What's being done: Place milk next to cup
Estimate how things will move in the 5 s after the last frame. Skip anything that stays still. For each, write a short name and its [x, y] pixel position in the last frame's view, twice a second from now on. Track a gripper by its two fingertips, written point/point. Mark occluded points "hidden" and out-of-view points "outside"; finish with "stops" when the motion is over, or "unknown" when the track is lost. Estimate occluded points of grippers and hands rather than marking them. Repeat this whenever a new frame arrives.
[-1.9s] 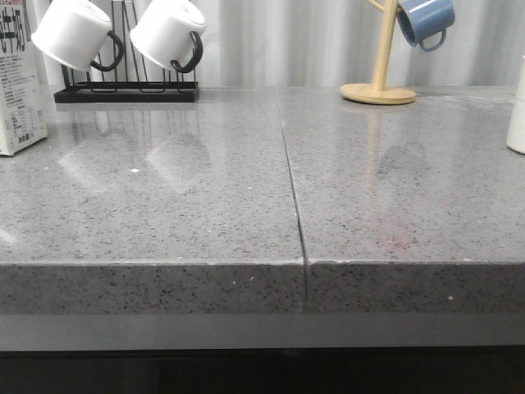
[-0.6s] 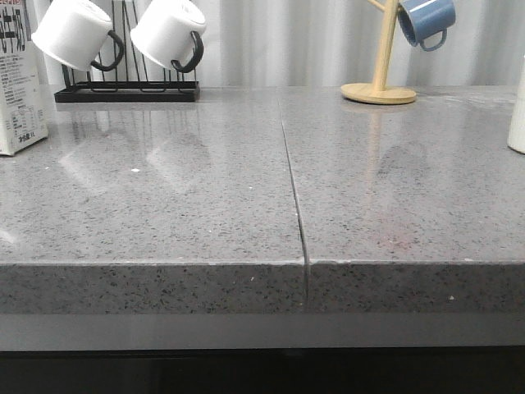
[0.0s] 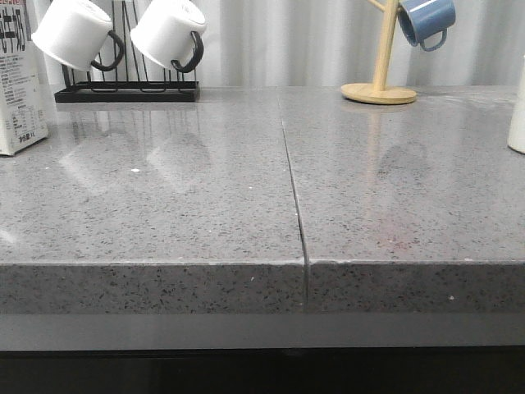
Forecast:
white HOME mug: [521, 108] [521, 108] [521, 108] [483, 94] [445, 79] [360, 77] [288, 103] [275, 111] stops
robot's right gripper: outside outside outside outside outside [393, 76]/[395, 76] [313, 113]/[315, 113] [307, 119]/[328, 118] [358, 80]/[369, 80] outside outside

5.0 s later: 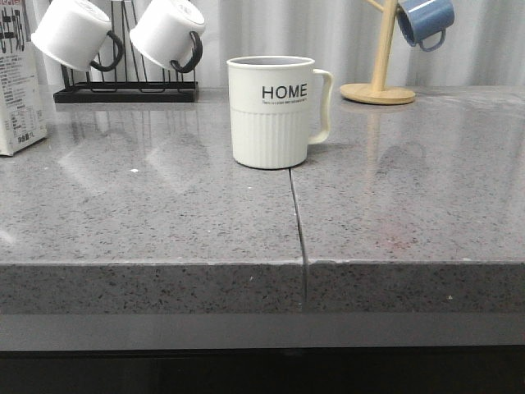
blue and white milk carton: [13, 76] [13, 76] [13, 76] [13, 76] [14, 74] [15, 73] [16, 72] [28, 48] [99, 50] [150, 64] [182, 74]
robot's left gripper: outside outside outside outside outside outside outside/[1, 78] outside/[26, 33] [91, 38]/[133, 34] [163, 52]/[205, 49] [173, 68]/[215, 66]

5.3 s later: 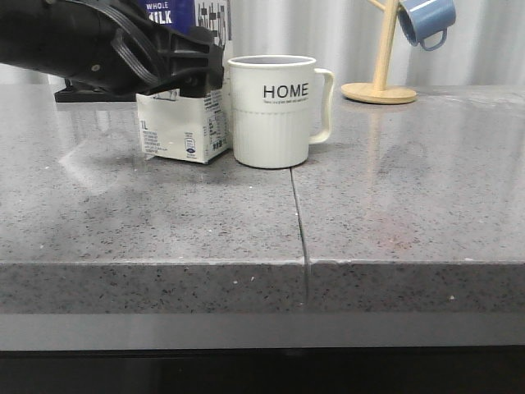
robot's left gripper: [165, 73]/[224, 70] [149, 79]/[216, 76] [32, 26]/[71, 25] outside outside outside outside outside outside outside outside

